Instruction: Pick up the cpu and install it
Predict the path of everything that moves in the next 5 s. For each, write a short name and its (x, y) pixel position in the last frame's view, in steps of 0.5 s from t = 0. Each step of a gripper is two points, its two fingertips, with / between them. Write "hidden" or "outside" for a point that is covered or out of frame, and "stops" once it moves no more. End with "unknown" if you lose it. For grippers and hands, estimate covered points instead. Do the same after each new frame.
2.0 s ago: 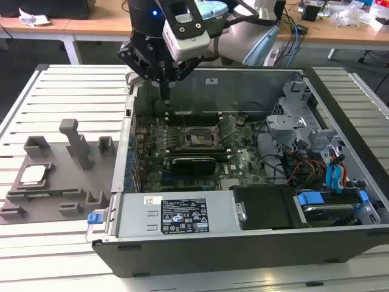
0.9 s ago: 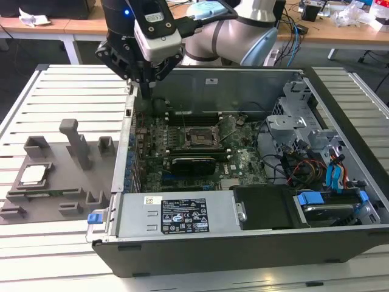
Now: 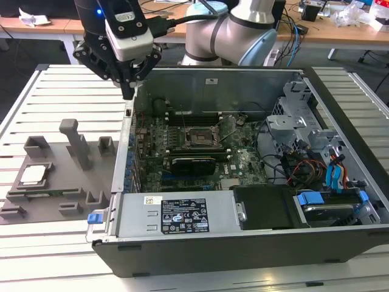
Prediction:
gripper: (131, 113)/(131, 113) (123, 114)/(123, 114) (114, 114)/(114, 114) (109, 114)/(109, 114) (104, 114)/(104, 114) (98, 115)/(98, 115) (93, 115)/(93, 115) (88, 115)/(88, 115) (81, 115)/(81, 115) (75, 116)/(75, 116) (70, 116)/(70, 116)

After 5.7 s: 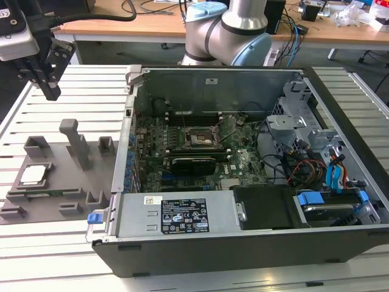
gripper: (63, 116)/(63, 116) (59, 116)/(59, 116) (52, 116)/(52, 116) (45, 117)/(45, 117) (42, 117)/(41, 117) (38, 117)/(37, 117) (33, 117)/(33, 117) (29, 117)/(29, 117) (24, 118)/(23, 118) (21, 118)/(21, 118) (21, 119)/(21, 119)

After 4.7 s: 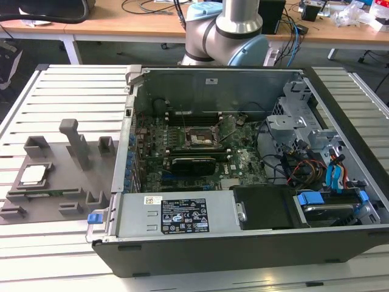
gripper: (21, 119)/(21, 119) (21, 119)/(20, 119) (21, 119)/(20, 119) (21, 119)/(20, 119) (29, 119)/(12, 119) (33, 119)/(7, 118) (31, 119)/(5, 119) (30, 120)/(4, 119) (30, 121)/(4, 121) stops

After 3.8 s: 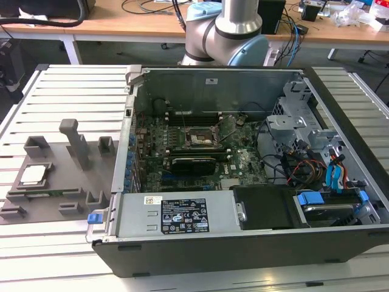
gripper: (30, 121)/(4, 120) (30, 122)/(5, 121) (31, 123)/(5, 122) (31, 123)/(6, 123) (32, 125)/(7, 124) (32, 125)/(8, 125) (33, 126)/(8, 125) (33, 126)/(8, 126) stops

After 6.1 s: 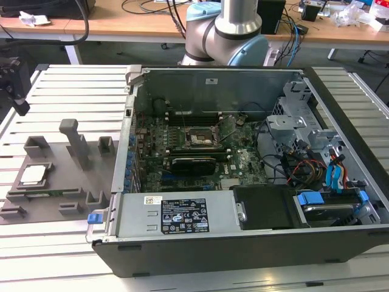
gripper: (36, 130)/(11, 130) (36, 131)/(12, 131) (37, 132)/(13, 132) (37, 133)/(13, 132) (39, 135)/(15, 134) (40, 136)/(16, 136) (40, 136)/(17, 136) (40, 137)/(17, 137) (41, 138)/(18, 138) (42, 139)/(19, 139) (45, 143)/(22, 143)

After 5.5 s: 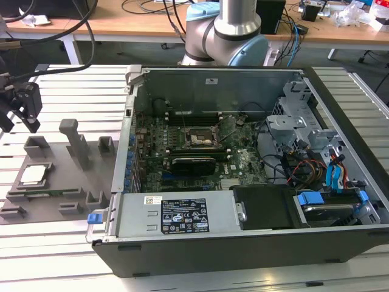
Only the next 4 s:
gripper: (45, 144)/(23, 144) (46, 145)/(24, 145) (47, 146)/(25, 146) (48, 147)/(25, 147) (49, 149)/(27, 149) (48, 152)/(25, 153) (45, 153)/(23, 154) (46, 155)/(23, 156) (47, 156)/(25, 157)

